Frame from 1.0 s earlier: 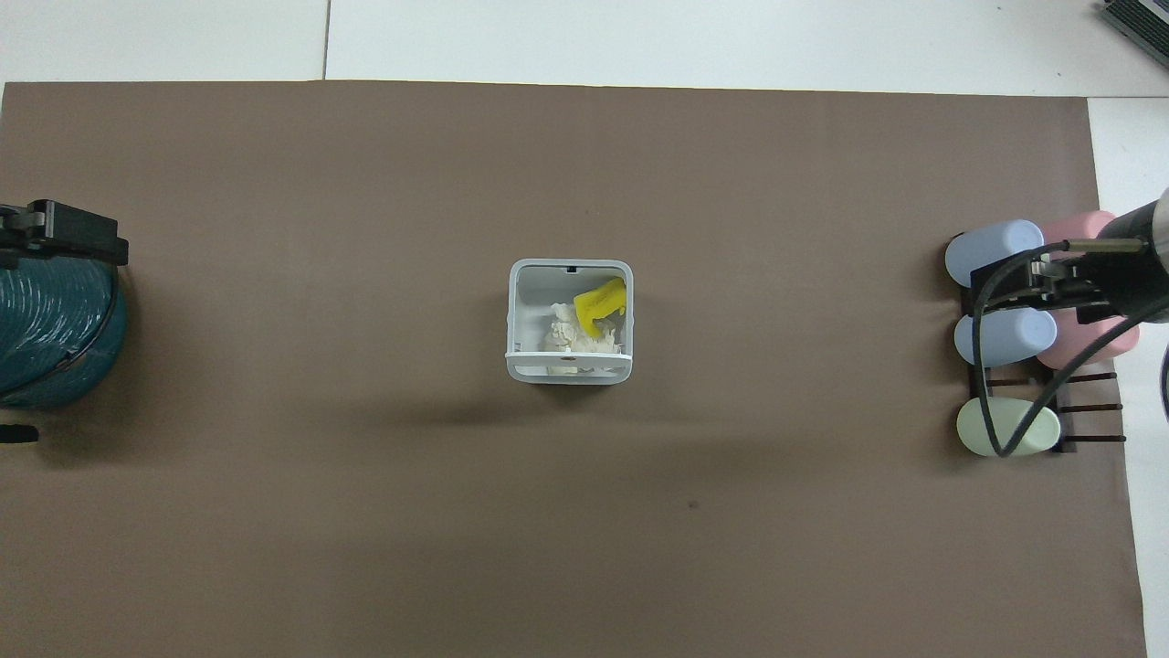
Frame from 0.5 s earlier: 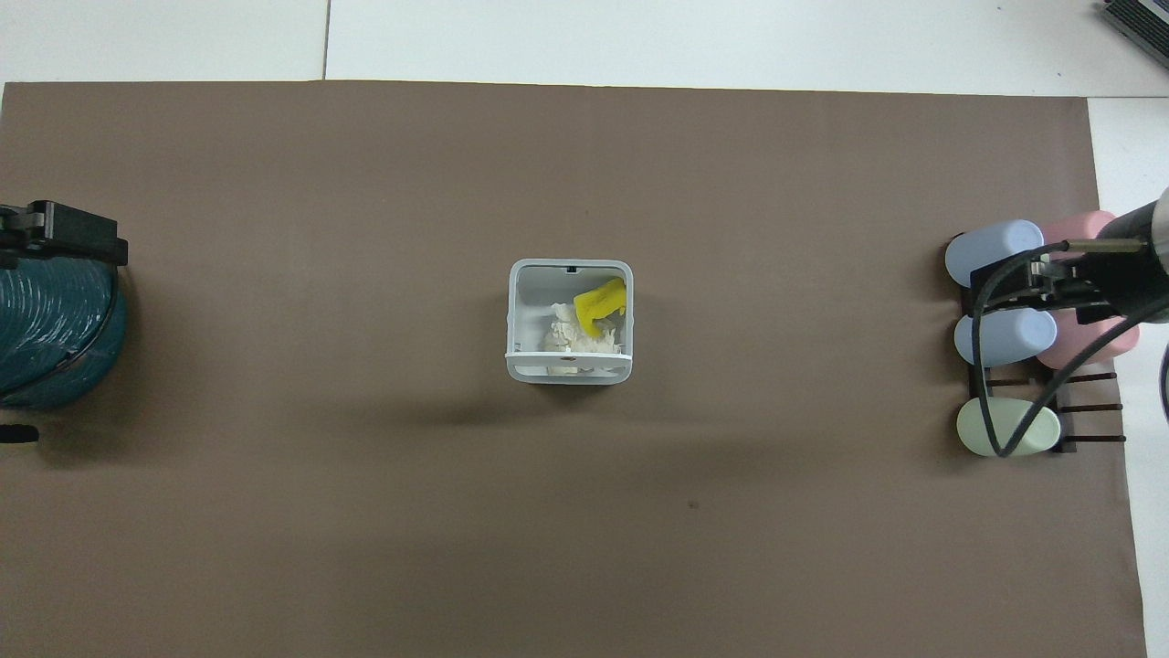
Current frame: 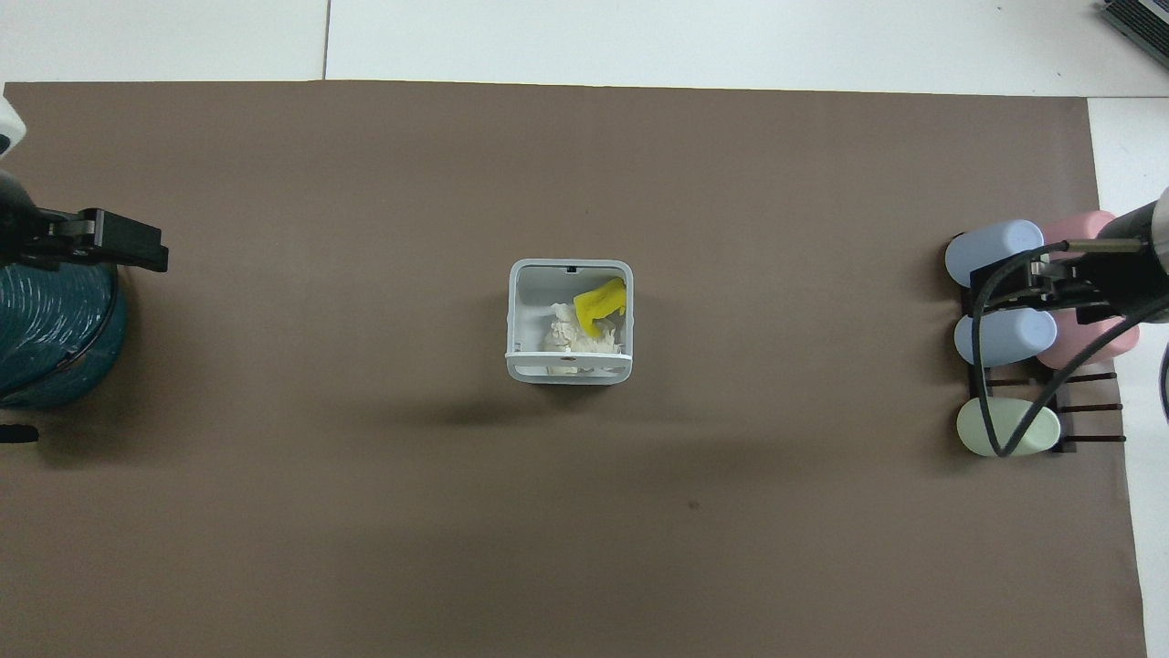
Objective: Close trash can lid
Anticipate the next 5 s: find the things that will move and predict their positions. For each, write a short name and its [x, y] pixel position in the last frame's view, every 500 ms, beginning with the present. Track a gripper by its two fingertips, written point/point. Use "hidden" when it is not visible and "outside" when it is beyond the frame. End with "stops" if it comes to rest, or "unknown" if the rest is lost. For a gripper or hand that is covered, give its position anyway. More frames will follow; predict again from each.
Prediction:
white trash can lid: [570, 366] [570, 366] [570, 366] [570, 366] [570, 366] [570, 348] [570, 326] stops
robot's left gripper: [150, 254]/[47, 255] [215, 271]/[113, 269] [347, 305]/[253, 309] [437, 366]/[421, 367] [510, 377]/[496, 379] [555, 334]/[542, 337] [567, 287]/[555, 291] [554, 276]/[542, 280] stops

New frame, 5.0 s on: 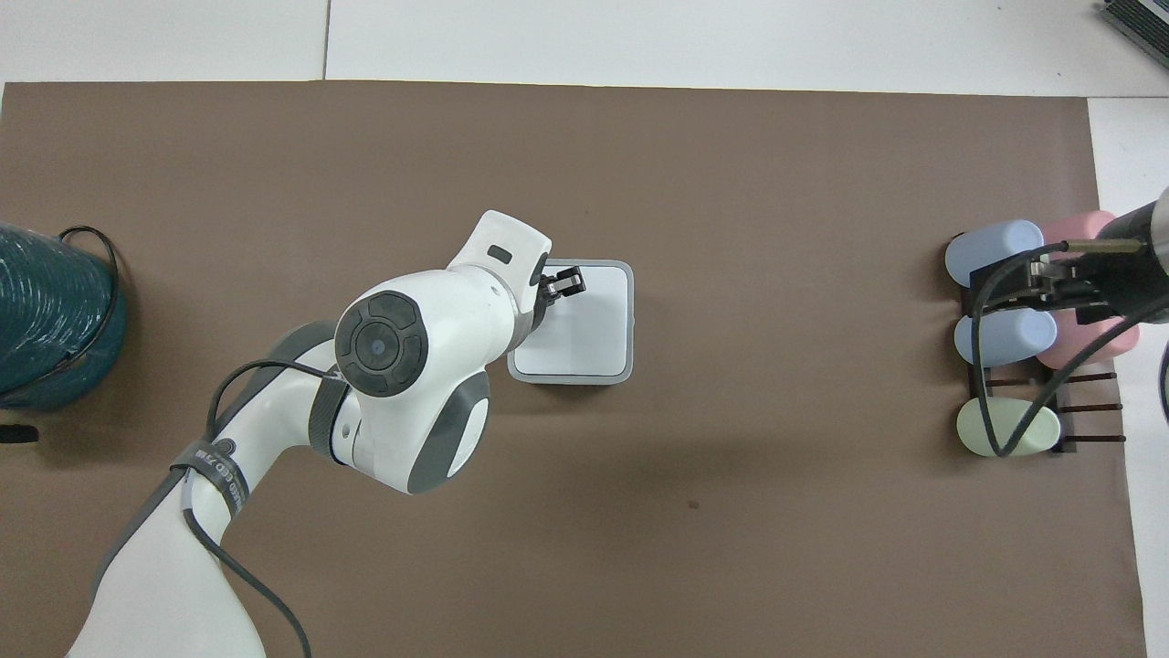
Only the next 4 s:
robot's left gripper: [561, 277]/[548, 282] [562, 278]/[550, 282] [573, 285]/[571, 285] [575, 283]/[573, 283] [574, 284]/[572, 284] [448, 239]/[446, 240] [193, 238]/[186, 239] [113, 274]/[48, 284] [94, 271]/outside

